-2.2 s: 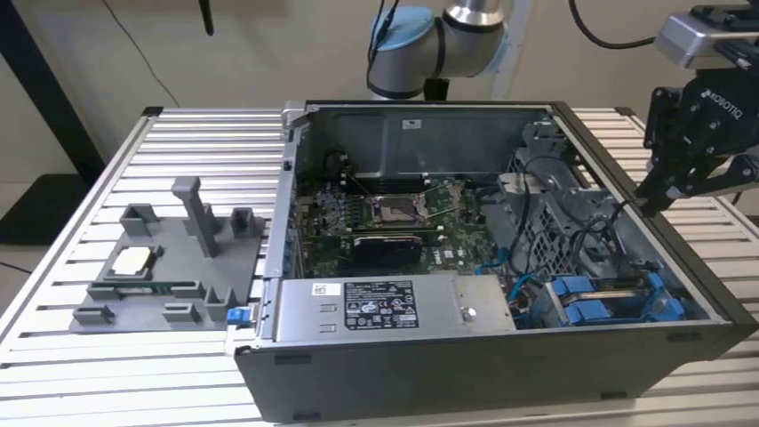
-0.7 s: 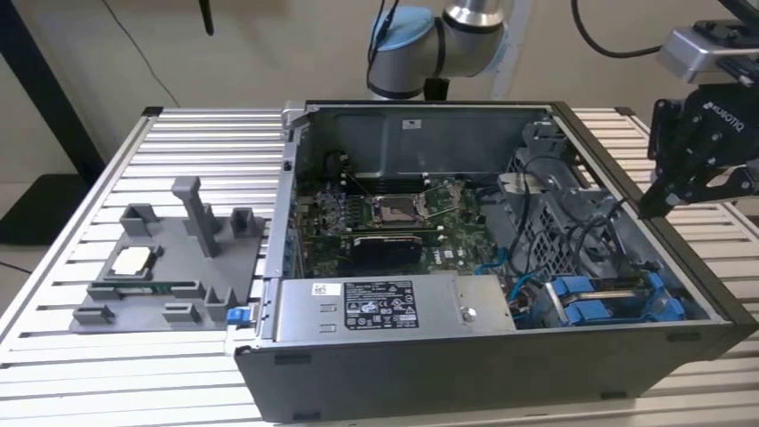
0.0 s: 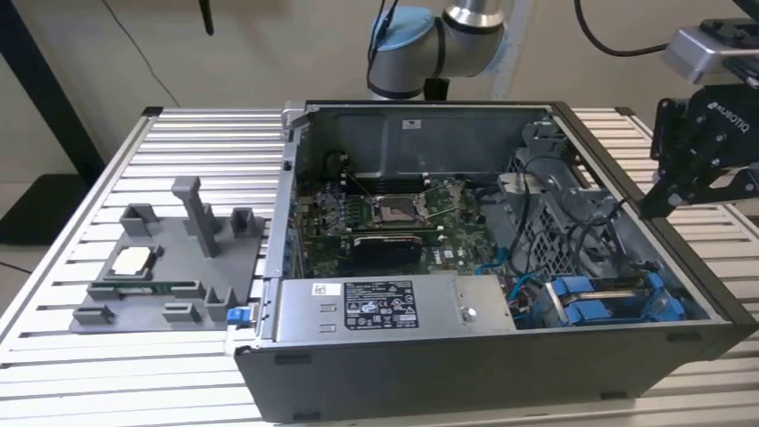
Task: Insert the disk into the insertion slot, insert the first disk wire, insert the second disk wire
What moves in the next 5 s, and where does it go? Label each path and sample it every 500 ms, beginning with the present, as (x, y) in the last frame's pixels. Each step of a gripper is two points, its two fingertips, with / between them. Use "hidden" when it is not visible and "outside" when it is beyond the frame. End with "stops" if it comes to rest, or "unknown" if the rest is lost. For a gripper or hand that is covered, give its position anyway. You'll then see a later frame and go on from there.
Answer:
gripper: (652, 207)/(655, 212) (647, 207)/(651, 212) (638, 210)/(642, 215) (627, 213)/(630, 218) (615, 217)/(619, 222) (613, 218)/(616, 223) (614, 221)/(617, 226) (614, 226)/(618, 232) (614, 234)/(618, 239) (615, 243)/(619, 248) (617, 250)/(621, 256)

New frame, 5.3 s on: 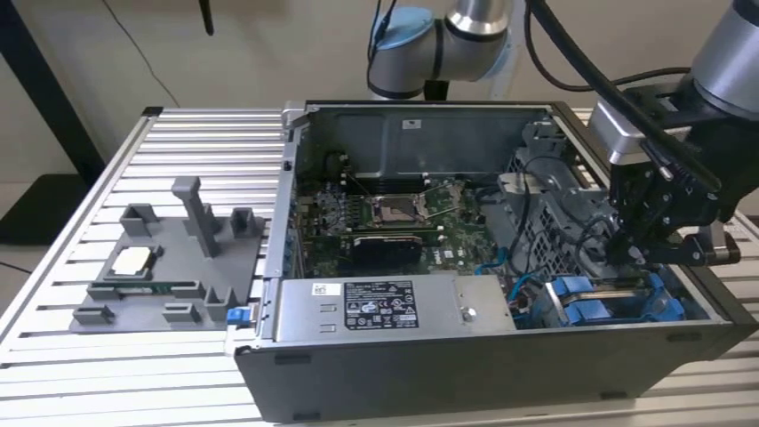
gripper: (619, 254)/(622, 259) (620, 258)/(623, 263) (619, 258)/(623, 264) (619, 261)/(622, 267) (618, 264)/(622, 269) (618, 266)/(621, 271) (618, 267)/(621, 273) (618, 268)/(621, 274) (618, 269)/(621, 274) (616, 271)/(620, 277) (613, 271)/(619, 281)

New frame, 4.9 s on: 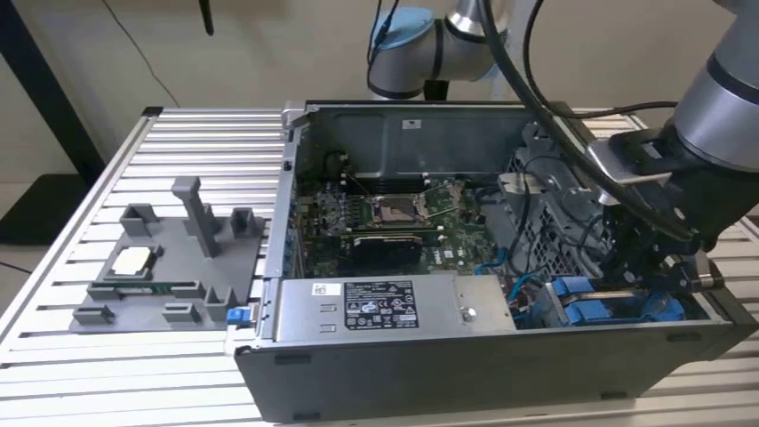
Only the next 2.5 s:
gripper: (614, 273)/(618, 279) (619, 260)/(626, 272) (622, 255)/(629, 267) (625, 256)/(632, 268) (626, 254)/(634, 266) (633, 243)/(641, 255)

